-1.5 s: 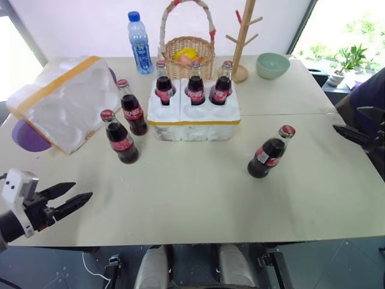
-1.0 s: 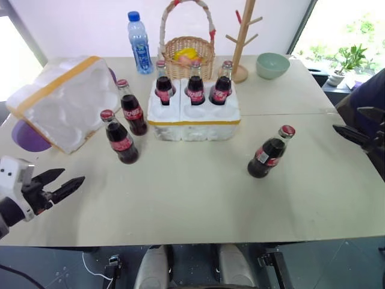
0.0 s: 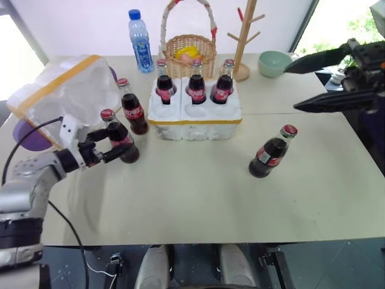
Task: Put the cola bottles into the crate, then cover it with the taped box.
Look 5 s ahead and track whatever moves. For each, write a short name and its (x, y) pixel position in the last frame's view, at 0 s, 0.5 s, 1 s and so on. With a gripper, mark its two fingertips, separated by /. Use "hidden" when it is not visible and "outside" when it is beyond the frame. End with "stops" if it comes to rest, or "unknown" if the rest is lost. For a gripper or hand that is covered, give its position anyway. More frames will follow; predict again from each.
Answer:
glass cola bottle: (121, 140) (146, 117) (172, 95) (194, 81) (200, 97) (199, 101) stops
glass cola bottle: (134, 110) (134, 110) (134, 110) (134, 110) (134, 110) (134, 110) (133, 109) (129, 109) (125, 108) (147, 57) (168, 91)
left gripper: (114, 131)/(132, 144) (143, 110)/(160, 120) (171, 89)/(189, 97) (197, 75)/(214, 82) (206, 95)/(221, 104) (157, 81)/(174, 98) (109, 100)/(132, 109) (117, 102)/(137, 110) (125, 104)/(142, 111) (150, 57)/(169, 62) (171, 95)/(185, 101)
right gripper: (284, 70)/(293, 107) (283, 68)/(287, 103) (281, 67)/(281, 100) (281, 65)/(276, 97) (278, 68)/(271, 98) (277, 77)/(269, 106) (275, 78)/(267, 108) (273, 79)/(266, 109) (271, 79)/(264, 111) (269, 78)/(262, 109) (271, 82)/(261, 110)

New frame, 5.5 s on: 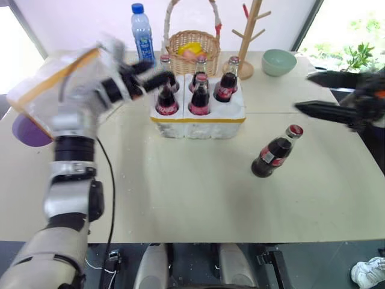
glass cola bottle: (270, 154) (270, 154) (270, 154) (273, 153) (293, 105) (245, 74) (229, 102) stops
white foam box with yellow tape: (67, 101) (67, 101) (67, 101) (67, 101) (67, 101) (67, 101) (67, 101) (67, 101) (67, 101) (68, 96) (76, 93)
left gripper: (155, 63)/(172, 74) (171, 116)/(177, 142) (193, 120)/(200, 146) (192, 117)/(200, 143) (188, 114)/(198, 139) (179, 111)/(191, 134) (167, 103)/(180, 124) (58, 99)/(76, 126) (23, 109)/(40, 131) (34, 116)/(49, 132) (42, 118)/(52, 127)
right gripper: (306, 78)/(294, 105) (333, 152)/(313, 170) (289, 157)/(269, 167) (276, 150)/(253, 155) (284, 109)/(262, 115) (238, 84)/(221, 87) (229, 90)/(214, 107) (301, 57)/(291, 87) (288, 63)/(280, 92) (297, 69)/(288, 99) (301, 72)/(292, 105)

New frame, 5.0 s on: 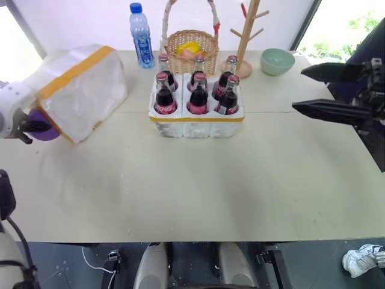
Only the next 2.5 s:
white foam box with yellow tape: (76, 93) (67, 35) (137, 46) (207, 58) (204, 78) (203, 82)
left gripper: (42, 118)/(52, 127) (41, 73)/(49, 81) (93, 57)/(98, 63) (144, 40)/(146, 46) (147, 61)/(146, 79) (112, 92)/(121, 118)
right gripper: (301, 72)/(292, 105) (298, 84)/(288, 114) (299, 89)/(287, 118) (300, 93)/(286, 122) (303, 92)/(288, 120) (300, 97)/(286, 124)

